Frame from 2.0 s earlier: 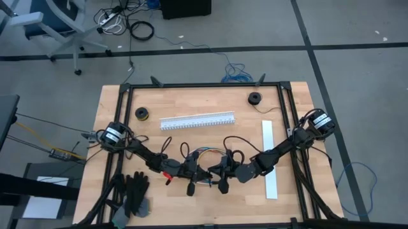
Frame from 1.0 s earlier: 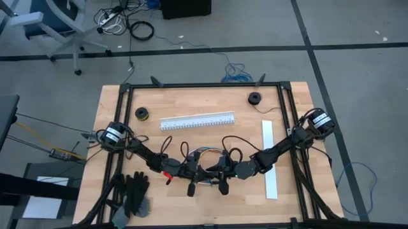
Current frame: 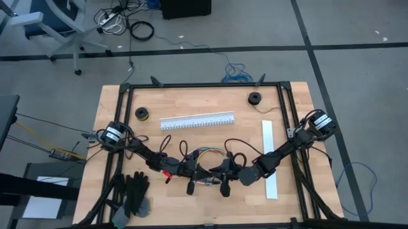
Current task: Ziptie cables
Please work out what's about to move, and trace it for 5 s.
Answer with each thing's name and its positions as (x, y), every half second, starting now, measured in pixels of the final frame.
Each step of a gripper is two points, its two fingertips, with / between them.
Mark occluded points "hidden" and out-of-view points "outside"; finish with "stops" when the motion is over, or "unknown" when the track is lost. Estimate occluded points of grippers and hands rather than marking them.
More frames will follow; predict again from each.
robot's right gripper: (208, 173)/(209, 171) (205, 172)/(206, 169) (207, 169)/(207, 169) (207, 166)/(207, 166) (207, 167)/(207, 167) (209, 174)/(209, 173) (210, 170)/(212, 166) (208, 170)/(210, 166) (205, 170)/(206, 166) (205, 169)/(205, 168) (205, 164)/(205, 164)

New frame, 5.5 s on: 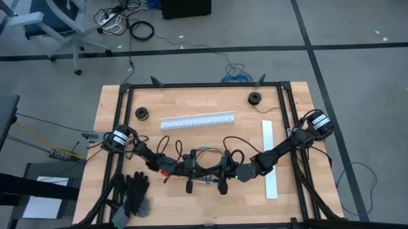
robot's left gripper: (211, 173)/(211, 173) (209, 173)/(209, 173) (211, 164)/(211, 164) (213, 163)/(213, 163) (212, 162)/(212, 162) (216, 168)/(216, 168) (219, 173)/(219, 173) stops
robot's right gripper: (206, 170)/(206, 170) (207, 174)/(207, 171) (206, 162)/(207, 160) (206, 159)/(206, 158) (204, 158)/(205, 157) (207, 161)/(207, 159) (227, 168)/(228, 167) (217, 178)/(217, 177) (213, 172)/(213, 167) (212, 172)/(212, 167) (213, 166)/(213, 166)

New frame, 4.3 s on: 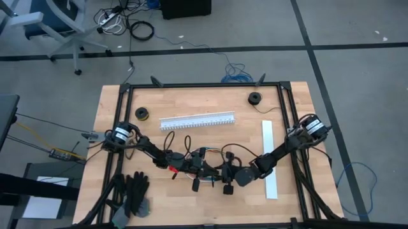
black zip tie: (213, 180) (214, 179) (213, 172) (213, 172) (212, 172) (213, 179) stops
robot's left gripper: (219, 173)/(219, 173) (219, 172)/(219, 172) (213, 165)/(213, 166) (207, 170)/(207, 170) (206, 173)/(206, 173) (206, 173)/(206, 174) (204, 181)/(203, 183) (206, 180)/(206, 182) (203, 179)/(203, 179) (210, 184)/(211, 185) (218, 188)/(219, 191)
robot's right gripper: (212, 174)/(212, 169) (211, 171)/(211, 170) (215, 164)/(215, 164) (215, 165)/(215, 165) (215, 165)/(215, 165) (216, 164)/(216, 164) (216, 165)/(216, 165) (226, 163)/(226, 163) (248, 165)/(248, 165) (243, 176)/(243, 176) (238, 181)/(238, 177)

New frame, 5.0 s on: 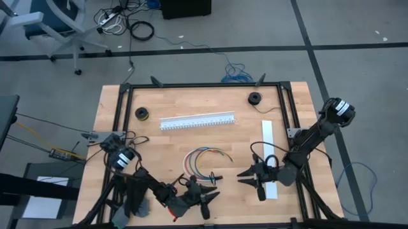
robot's left gripper: (218, 188)/(219, 191) (215, 190)/(217, 194) (214, 185)/(216, 188) (222, 184)/(222, 184) (226, 181)/(226, 181) (224, 185)/(224, 185) (224, 185)/(224, 185) (225, 185)/(225, 185) (226, 184)/(226, 184) (226, 185)/(226, 185) (225, 189)/(225, 189)
robot's right gripper: (238, 181)/(238, 177) (235, 182)/(234, 176) (233, 181)/(232, 176) (231, 182)/(229, 177) (225, 182)/(224, 177) (216, 187)/(214, 182) (216, 183)/(214, 178) (215, 181)/(213, 177) (214, 180)/(214, 179) stops

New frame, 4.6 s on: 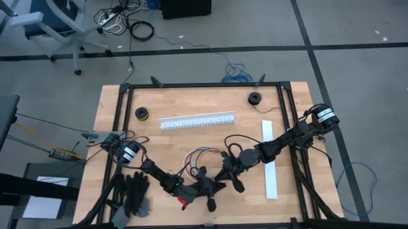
robot's left gripper: (226, 185)/(226, 185) (224, 188)/(224, 188) (222, 184)/(222, 184) (223, 188)/(224, 192) (214, 185)/(215, 190) (216, 180)/(218, 185) (219, 179)/(220, 183) (218, 183)/(218, 183) (216, 181)/(216, 181) stops

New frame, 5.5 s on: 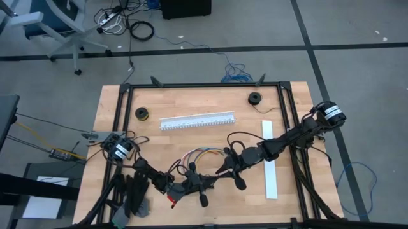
robot's right gripper: (217, 178)/(216, 175) (218, 178)/(217, 177) (217, 177)/(217, 177) (217, 174)/(217, 174) (214, 173)/(214, 173) (214, 174)/(214, 174) (232, 169)/(232, 169) (216, 178)/(216, 178) (215, 182)/(214, 181) (212, 182)/(212, 179) (211, 178)/(211, 178)

